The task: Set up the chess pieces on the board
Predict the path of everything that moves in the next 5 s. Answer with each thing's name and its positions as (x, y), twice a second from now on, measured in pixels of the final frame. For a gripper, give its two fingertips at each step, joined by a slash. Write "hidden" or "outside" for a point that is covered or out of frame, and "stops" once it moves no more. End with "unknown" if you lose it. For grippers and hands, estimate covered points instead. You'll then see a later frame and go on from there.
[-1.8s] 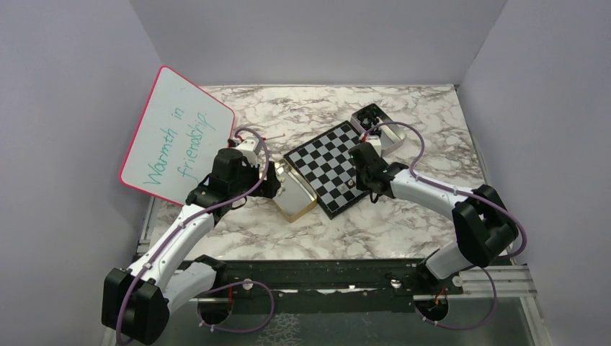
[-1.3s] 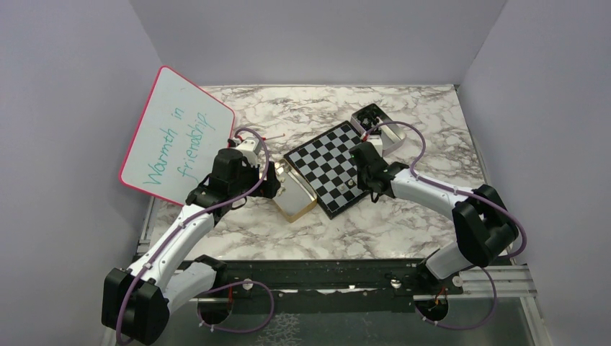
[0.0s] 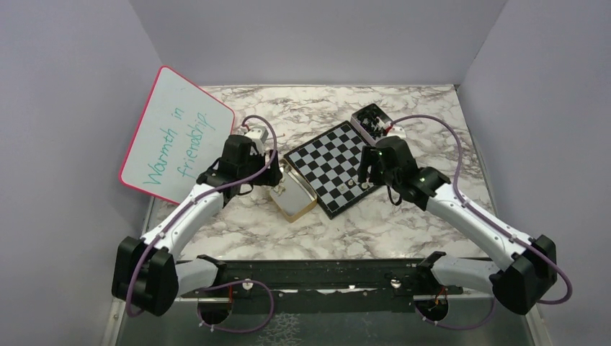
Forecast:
robot's left gripper: (261, 172)/(281, 174) (280, 162)/(286, 163) (286, 166)/(292, 170) (284, 164)/(288, 168) (285, 167)/(288, 171) (286, 164)/(289, 167) (287, 164)/(289, 166) (289, 166)/(289, 166) (287, 158)/(287, 158) (304, 166)/(304, 166) (330, 172)/(330, 172)
robot's right gripper: (359, 170)/(381, 171) (362, 172)/(386, 173) (363, 173)/(387, 173) (365, 172)/(389, 172) (365, 172)/(390, 172) (366, 171)/(390, 171) (366, 171)/(390, 171) (366, 172)/(391, 172) (368, 172)/(393, 172) (369, 175)/(395, 174) (373, 178)/(398, 178)

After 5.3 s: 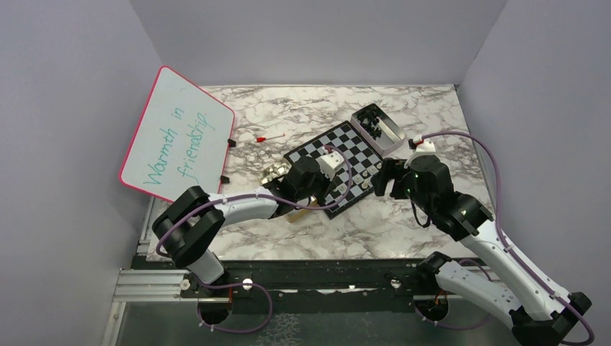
robot's left gripper: (336, 185)/(336, 185) (337, 189)/(337, 189) (337, 190)/(337, 190) (335, 189)/(338, 191) (337, 184)/(342, 190) (331, 166)/(341, 173) (291, 160)/(296, 161) (278, 166)/(284, 167) (281, 181)/(287, 183) (281, 187)/(288, 189) (286, 187)/(289, 188)
robot's right gripper: (373, 178)/(398, 178) (374, 179)/(399, 179) (375, 179)/(400, 179) (376, 181)/(401, 181) (375, 181)/(400, 181) (371, 182)/(396, 181) (370, 187)/(393, 186) (366, 190)/(389, 188) stops

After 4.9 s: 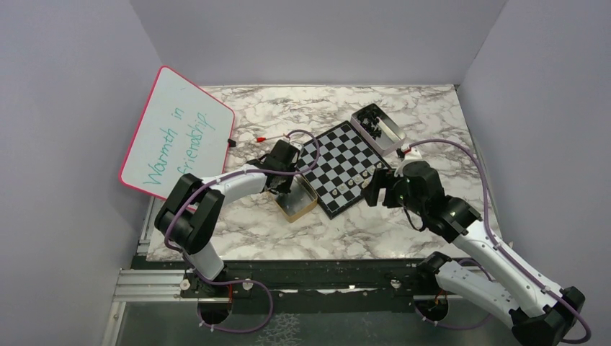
robot's left gripper: (284, 186)/(288, 188) (293, 178)/(297, 179) (311, 161)/(314, 160) (312, 168)/(315, 167) (313, 175)/(316, 174) (318, 182)/(321, 180) (317, 184)/(319, 182) (317, 186)/(319, 183) (316, 189)/(318, 186) (315, 189)/(317, 186) (315, 182)/(317, 180)
robot's right gripper: (363, 191)/(386, 189) (363, 187)/(385, 186) (341, 166)/(358, 155) (330, 170)/(337, 152) (315, 190)/(316, 176) (314, 190)/(313, 179) (312, 190)/(311, 181) (311, 191)/(310, 183) (311, 195)/(309, 186) (309, 194)/(308, 187) (312, 199)/(312, 190)

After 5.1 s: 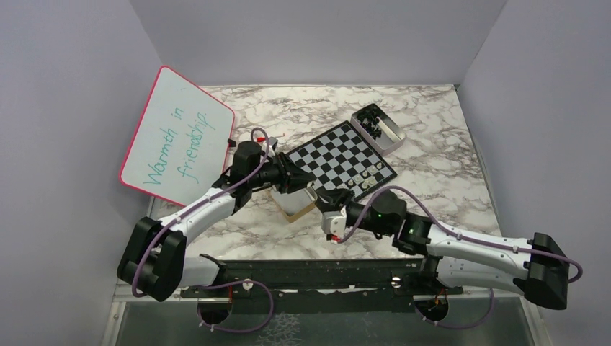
white chess piece: (310, 185) (305, 167) (300, 164) (299, 163) (299, 161) (300, 160) hidden hidden hidden (348, 195) (348, 195)
robot's left gripper: (315, 180)/(316, 177) (305, 163)/(305, 160) (300, 159)/(300, 156) (300, 159)/(300, 155) (299, 158)/(299, 155) (297, 160)/(298, 151) (285, 162)/(300, 150) (268, 166)/(292, 169) (261, 166)/(287, 173) (256, 163)/(282, 172) (254, 165)/(281, 175)
robot's right gripper: (315, 201)/(316, 191) (311, 177)/(322, 166) (295, 178)/(308, 166) (290, 170)/(303, 160) (298, 164)/(300, 162) (307, 160)/(307, 160) (343, 166)/(343, 166) (359, 173)/(359, 173) (356, 183)/(356, 183) (351, 188)/(351, 188) (351, 195)/(352, 195)

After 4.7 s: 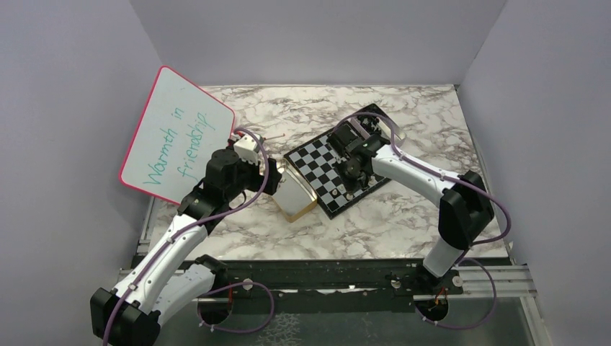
robot's left gripper: (255, 165)/(281, 174) (254, 165)/(280, 175) (254, 165)/(280, 174) (253, 164)/(279, 174) (253, 164)/(279, 174) (253, 164)/(279, 174) (253, 164)/(279, 174) (252, 164)/(279, 174) (249, 165)/(276, 173) (252, 169)/(274, 174) (269, 178)/(276, 179)
robot's right gripper: (351, 192)/(352, 192) (351, 193)/(352, 193) (350, 190)/(351, 190) (350, 191)/(351, 190) (349, 191)/(350, 190) (348, 192)/(351, 190) (347, 193)/(352, 190) (347, 193)/(352, 191) (346, 193)/(353, 189) (346, 180)/(353, 177) (349, 181)/(355, 178)

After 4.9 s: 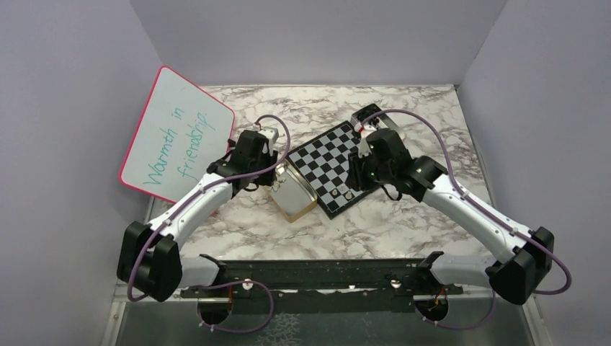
robot's left gripper: (266, 175)/(275, 176) (274, 182)/(281, 184) (274, 179)/(282, 181) (278, 184)/(283, 186) (282, 182)/(285, 183) (300, 165)/(303, 165) (309, 169)/(312, 168) (314, 176)/(317, 175) (315, 179)/(317, 178) (313, 180)/(316, 179) (310, 177)/(319, 174)
robot's right gripper: (347, 182)/(354, 179) (353, 183)/(359, 180) (356, 180)/(362, 178) (357, 183)/(364, 180) (358, 185)/(365, 182) (347, 189)/(352, 181) (333, 187)/(334, 176) (315, 200)/(311, 192) (312, 190)/(308, 184) (308, 184)/(308, 184) (308, 184)/(308, 184)

